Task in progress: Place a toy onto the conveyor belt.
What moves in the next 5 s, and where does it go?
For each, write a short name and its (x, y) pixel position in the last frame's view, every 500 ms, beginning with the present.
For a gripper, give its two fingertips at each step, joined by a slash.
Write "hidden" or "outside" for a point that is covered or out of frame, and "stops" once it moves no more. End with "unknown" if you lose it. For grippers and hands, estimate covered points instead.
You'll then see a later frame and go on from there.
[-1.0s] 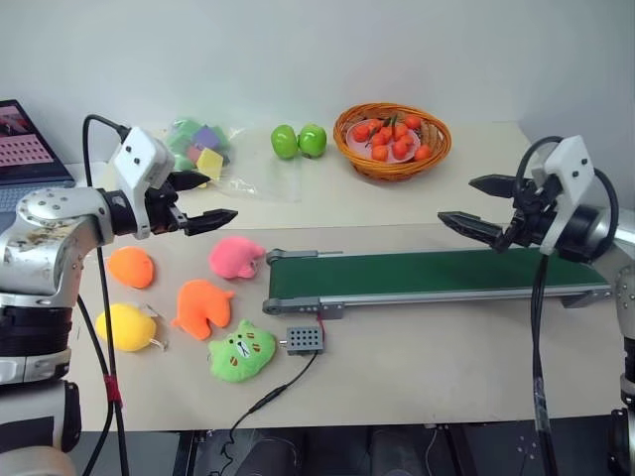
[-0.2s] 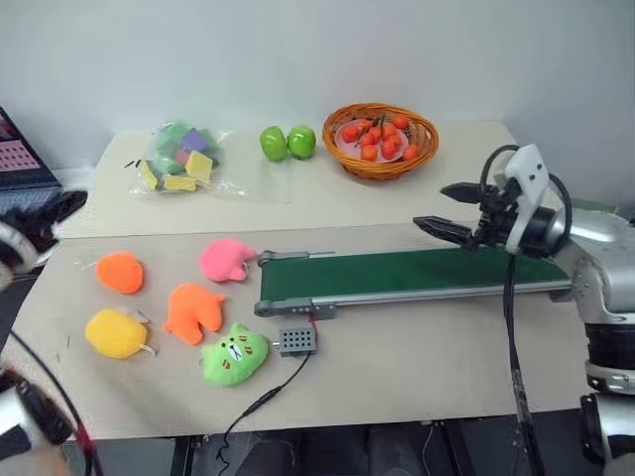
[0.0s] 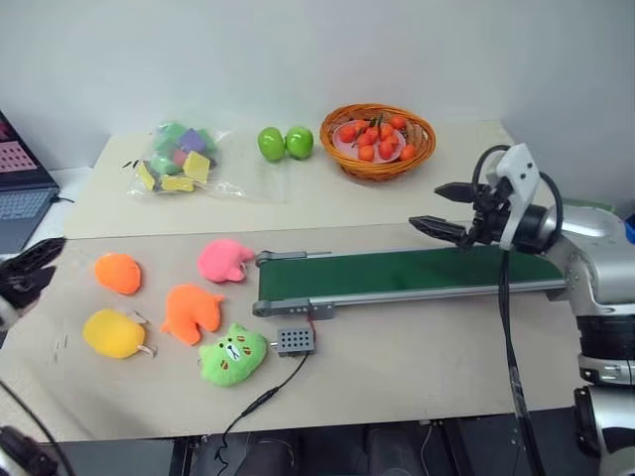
yellow plush bee toy: (114, 333) (106, 340) (117, 333) (116, 323) (143, 265) (241, 186) (292, 235) (294, 266) (315, 271) (371, 267) (433, 262)
left gripper: (66, 239)/(56, 267) (28, 335)/(36, 368) (100, 319)/(107, 355) (109, 315)/(109, 335) (144, 264)/(140, 275) (245, 190)/(239, 199) (290, 229)/(289, 239) (296, 262)/(293, 272) (294, 244)/(289, 289) (261, 201)/(280, 244) (253, 207)/(274, 247)
right gripper: (434, 190)/(408, 219) (426, 188)/(403, 218) (440, 182)/(416, 214) (448, 179)/(423, 211) (445, 179)/(420, 211) (436, 183)/(411, 215) (448, 188)/(421, 219) (451, 188)/(424, 219) (450, 187)/(424, 219) (439, 201)/(421, 240) (435, 209)/(419, 249)

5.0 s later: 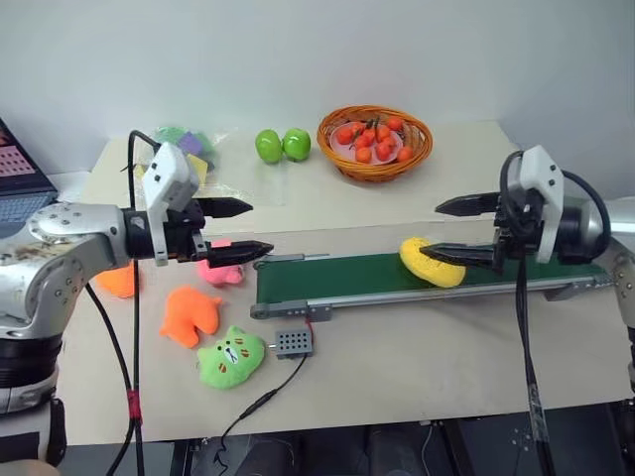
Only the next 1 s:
yellow plush bee toy: (433, 262) (490, 258) (543, 255)
left gripper: (253, 207)/(274, 247) (259, 185)/(281, 225) (256, 184)/(278, 223)
right gripper: (435, 209)/(419, 249) (442, 199)/(423, 239) (446, 195)/(426, 235)

